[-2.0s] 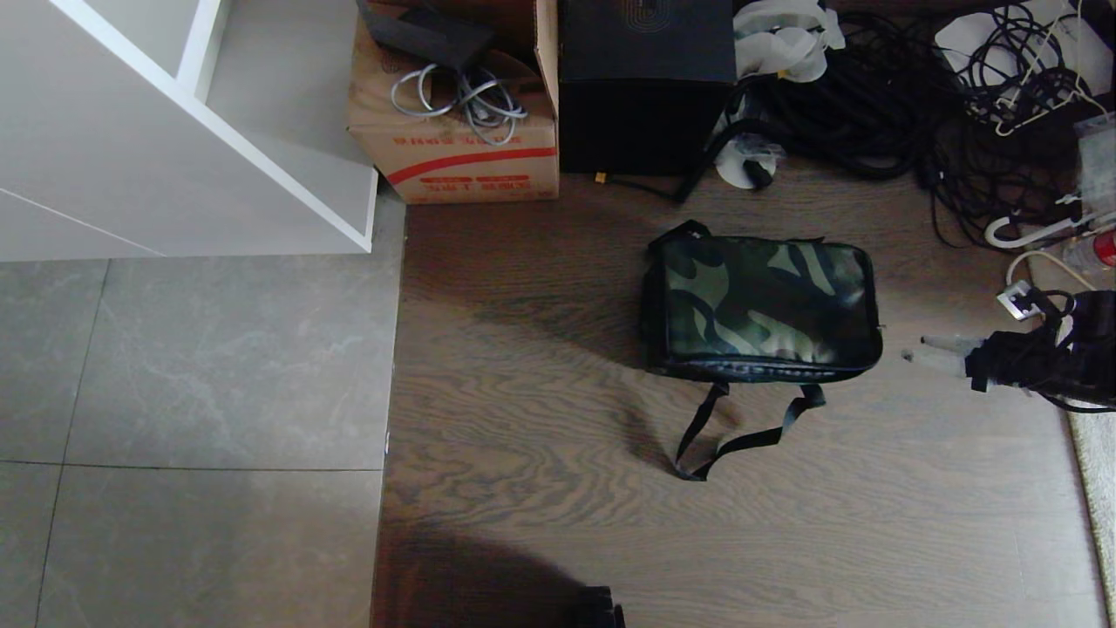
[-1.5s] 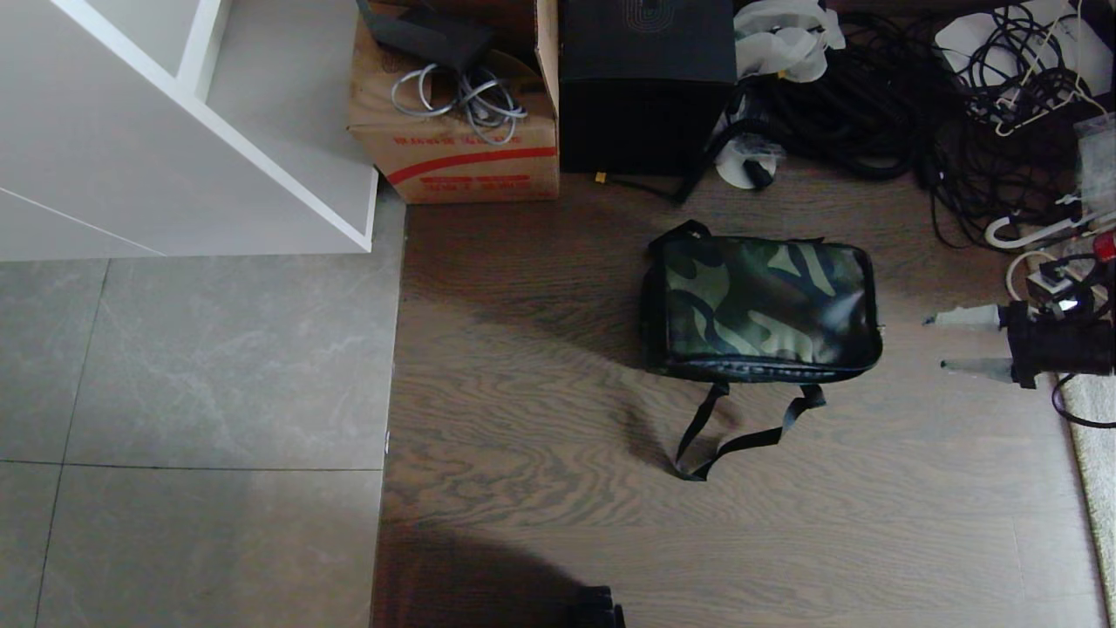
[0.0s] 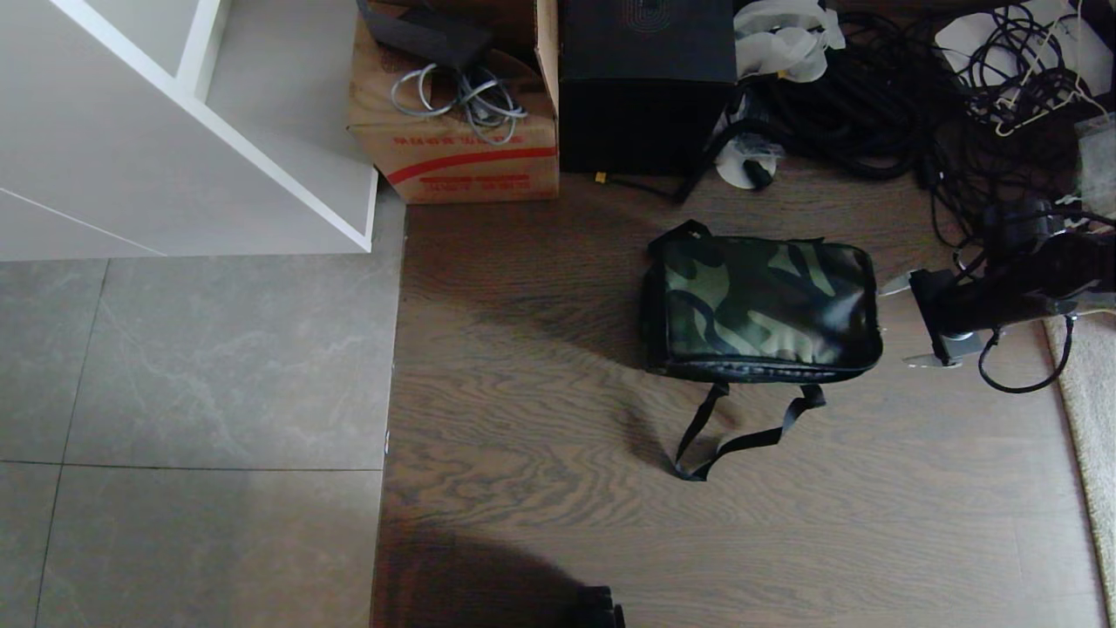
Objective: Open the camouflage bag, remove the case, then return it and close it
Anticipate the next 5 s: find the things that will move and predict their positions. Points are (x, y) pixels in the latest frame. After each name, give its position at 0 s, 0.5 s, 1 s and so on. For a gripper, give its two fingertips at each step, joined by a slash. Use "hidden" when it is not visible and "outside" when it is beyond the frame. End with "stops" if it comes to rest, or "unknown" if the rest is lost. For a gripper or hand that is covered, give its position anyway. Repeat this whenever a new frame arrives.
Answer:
robot's right gripper: (890, 289)/(914, 356) (880, 290)/(899, 357) (873, 291)/(890, 357) (869, 307)/(877, 341) (874, 325)/(875, 327) (911, 282)/(911, 283) (912, 259)/(912, 260) (904, 200)/(905, 202) (890, 186)/(894, 200) (889, 207)/(903, 244) (883, 261)/(890, 313)

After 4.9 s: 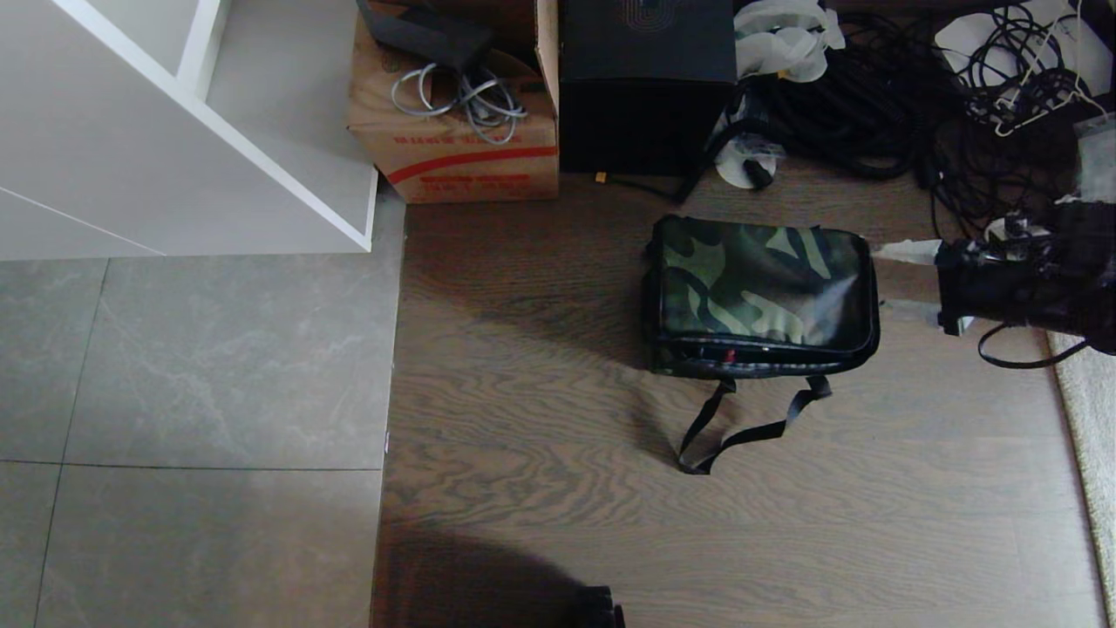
robot's right gripper: (885, 247)/(894, 296) (867, 288)/(880, 333) (853, 311)/(873, 348) (847, 323)/(875, 354) (845, 313)/(871, 346) (840, 296)/(863, 332) (842, 297)/(857, 322) (851, 307)/(852, 308) (864, 277)/(864, 278) (887, 199)/(887, 219) (911, 140)/(903, 188)

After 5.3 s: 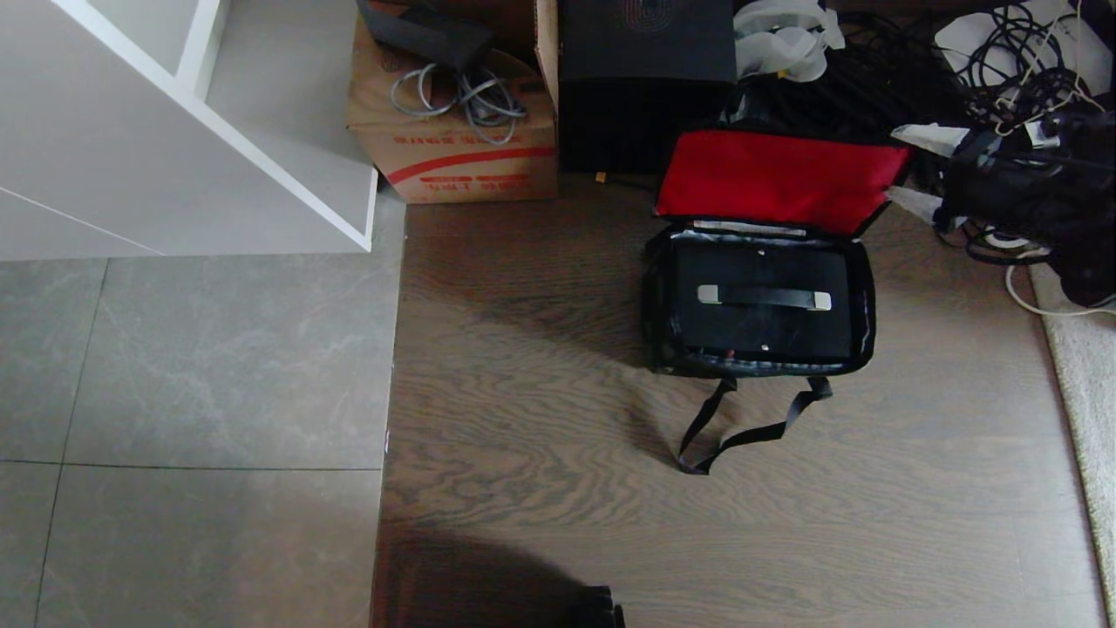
robot's right gripper: (913, 124)/(903, 180) (918, 109)/(907, 165) (909, 174)/(900, 223) (917, 262)/(916, 263) (949, 441)/(950, 442) (1043, 571)/(1045, 570) outside outside outside outside outside

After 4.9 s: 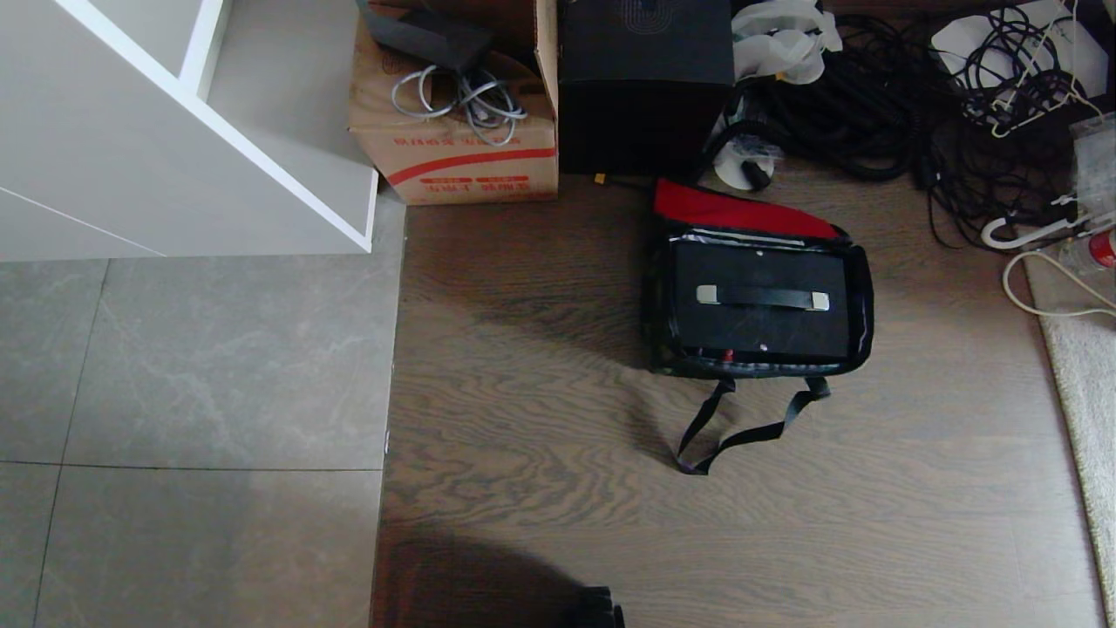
camouflage bag with red lining: (759, 290) (759, 290) (752, 287) (739, 285) (724, 284) (709, 283) (709, 288) (711, 304) stops
black case with handle: (762, 305) (762, 305) (756, 302) (741, 301) (725, 300) (709, 298) (709, 304) (711, 321) stops

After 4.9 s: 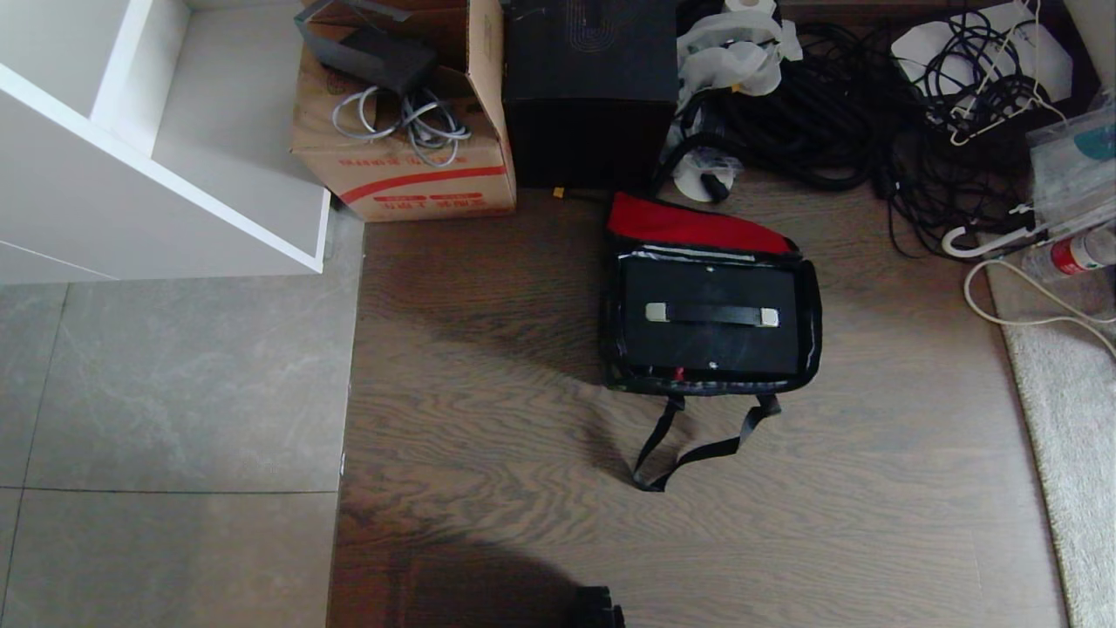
robot's right gripper: outside outside outside outside outside (899, 420)/(901, 420) (739, 406)/(761, 387) (736, 361)/(773, 307) (735, 334)/(769, 270) (726, 316)/(758, 253) (720, 342)/(746, 280)

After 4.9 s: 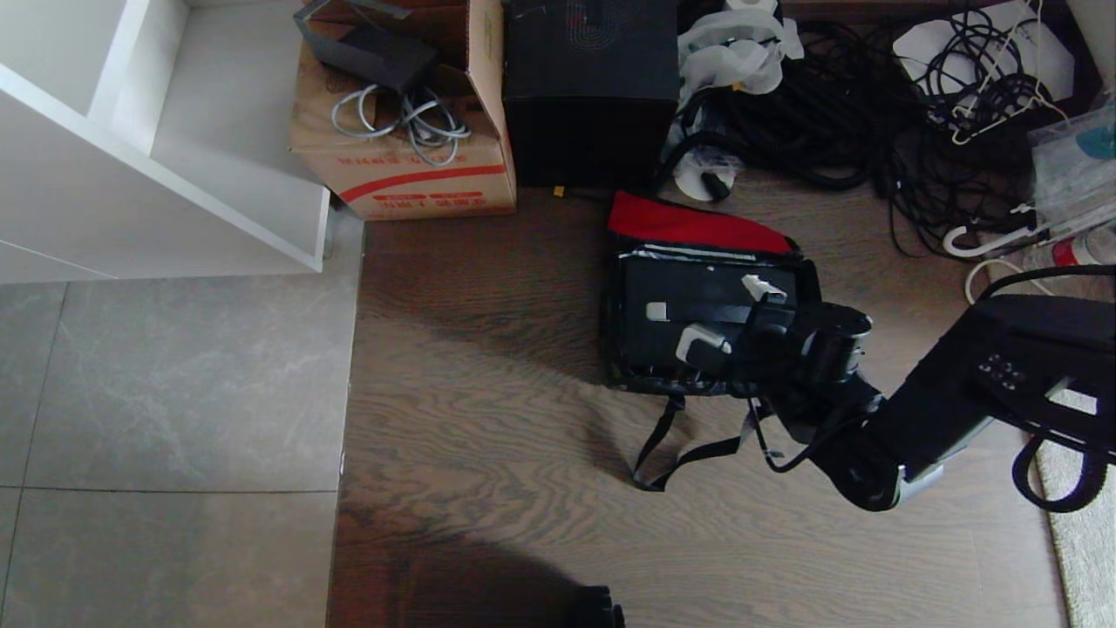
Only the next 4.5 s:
camouflage bag with red lining: (711, 304) (711, 303) (711, 300) (713, 293) (713, 293) (714, 299) (708, 317) (697, 328) stops
black case with handle: (711, 321) (711, 321) (711, 316) (717, 307) (717, 307) (715, 314) (707, 334) (696, 344) stops
robot's right gripper: (720, 340)/(748, 278) (715, 324)/(745, 265) (725, 295)/(761, 239) (740, 279)/(785, 226) (736, 286)/(758, 261) (738, 282)/(741, 279) (726, 311)/(729, 308) (716, 346)/(731, 328) (698, 367)/(722, 326) (699, 352)/(724, 299)

